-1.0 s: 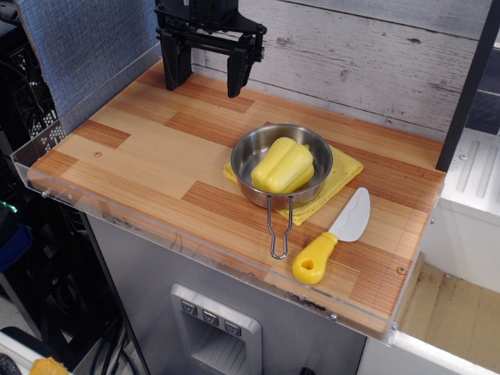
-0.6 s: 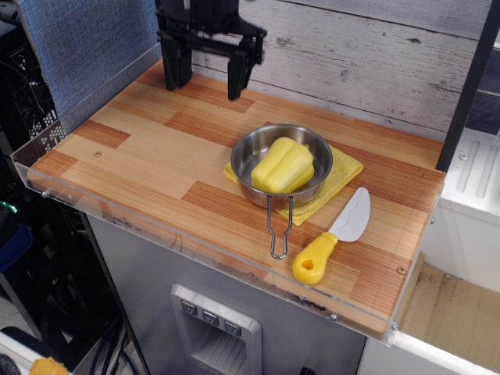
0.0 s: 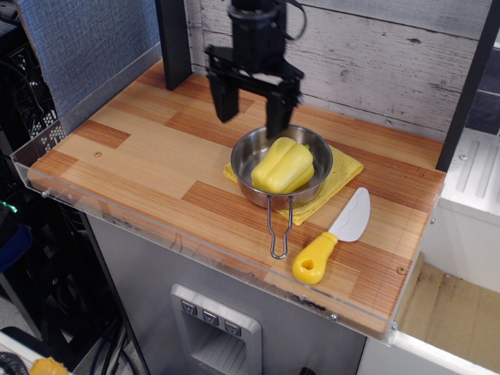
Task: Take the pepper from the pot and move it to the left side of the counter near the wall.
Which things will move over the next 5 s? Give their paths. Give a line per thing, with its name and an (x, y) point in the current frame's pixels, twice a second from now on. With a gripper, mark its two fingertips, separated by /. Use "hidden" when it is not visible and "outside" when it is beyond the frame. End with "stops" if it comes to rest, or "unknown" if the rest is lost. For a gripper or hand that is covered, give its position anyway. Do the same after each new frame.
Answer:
yellow bell pepper: (284, 166) (284, 166) (284, 166) (284, 166) (284, 166) (284, 166) (296, 158) (254, 124) (185, 90) (165, 106) (145, 118)
black robot gripper: (227, 120)/(274, 138) (254, 126)/(298, 148) (262, 134)/(305, 160) (260, 145)/(303, 171) (262, 155)/(303, 180) (264, 155)/(301, 180) (274, 145)/(313, 168) (231, 111)/(272, 129) (164, 78)/(202, 95) (145, 95)/(182, 111) (125, 107)/(161, 122)

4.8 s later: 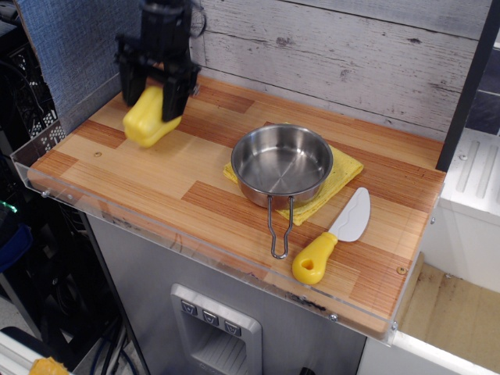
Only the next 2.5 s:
yellow bell pepper: (153, 116) (133, 121) (121, 124) (122, 125) stops
black robot gripper: (134, 105)/(170, 120) (112, 111)/(149, 124) (99, 115)/(137, 127) (100, 114)/(139, 127) (103, 103)/(144, 120) (105, 95)/(148, 114)

